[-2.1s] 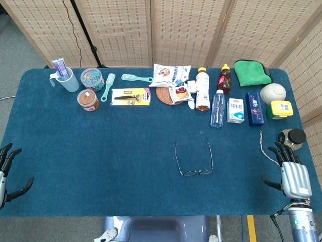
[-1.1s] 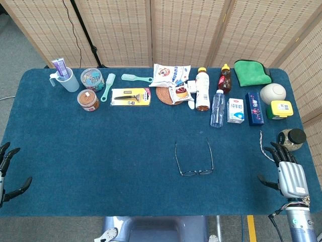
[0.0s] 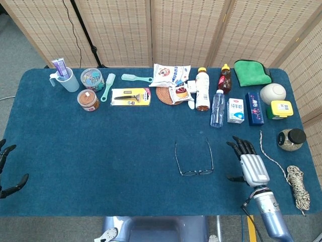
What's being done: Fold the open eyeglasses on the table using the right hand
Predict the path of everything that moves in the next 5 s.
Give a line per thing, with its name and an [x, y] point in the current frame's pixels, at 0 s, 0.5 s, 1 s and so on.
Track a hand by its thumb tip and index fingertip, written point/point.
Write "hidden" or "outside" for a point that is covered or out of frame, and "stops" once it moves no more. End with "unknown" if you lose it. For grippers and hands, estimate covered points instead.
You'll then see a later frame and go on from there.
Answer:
thin dark-framed eyeglasses: [195, 163] [195, 163] [195, 163] [193, 169] [190, 173] [190, 173] [190, 173] [190, 173] [190, 173] [189, 174] [187, 176]
left robot hand: [28, 174]/[16, 146] [24, 174]/[12, 146] [21, 175]/[8, 147] [21, 176]/[8, 148] [21, 177]/[8, 149] [21, 177]/[9, 149] [21, 177]/[8, 149] [19, 178]/[6, 150] [18, 178]/[5, 150] stops
right robot hand: [226, 176]/[227, 143] [218, 175]/[219, 141] [214, 174]/[214, 141] [209, 168]/[211, 136] [209, 166]/[208, 134] [210, 170]/[205, 141] [211, 176]/[204, 151] [208, 178]/[203, 156] [205, 179]/[200, 160] [201, 179]/[198, 161] [200, 179]/[197, 162]

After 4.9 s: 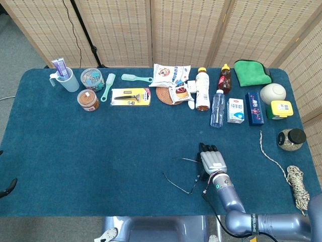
thin dark-framed eyeglasses: [188, 176] [187, 176] [190, 171] [199, 164] [210, 158] stops
right robot hand: [200, 179]/[197, 162] [199, 177]/[197, 165] [199, 172]/[199, 164] [207, 161]/[208, 154] [219, 153]/[218, 144] [218, 157]/[219, 126] [206, 152]/[209, 123] [189, 167]/[187, 135] [176, 189]/[168, 156] [176, 192]/[168, 160] [183, 186]/[177, 158]

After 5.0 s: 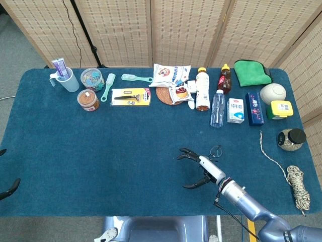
thin dark-framed eyeglasses: [211, 157] [211, 157] [212, 157] [214, 157] [215, 157] [215, 157] [216, 158] stops
left robot hand: [20, 178]/[6, 150] [20, 179]/[6, 150] [20, 179]/[6, 150] [18, 179]/[4, 150] [17, 179]/[3, 150] [18, 180]/[4, 150] [19, 180]/[5, 150] [18, 180]/[4, 151] [13, 184]/[0, 154] stops
right robot hand: [183, 186]/[177, 158] [189, 179]/[184, 154] [193, 174]/[190, 152] [195, 172]/[193, 151] [196, 170]/[194, 150] [201, 171]/[200, 151] [203, 173]/[202, 154] [205, 172]/[204, 152] [218, 171]/[217, 148] [243, 170]/[245, 144] [260, 174]/[265, 148]

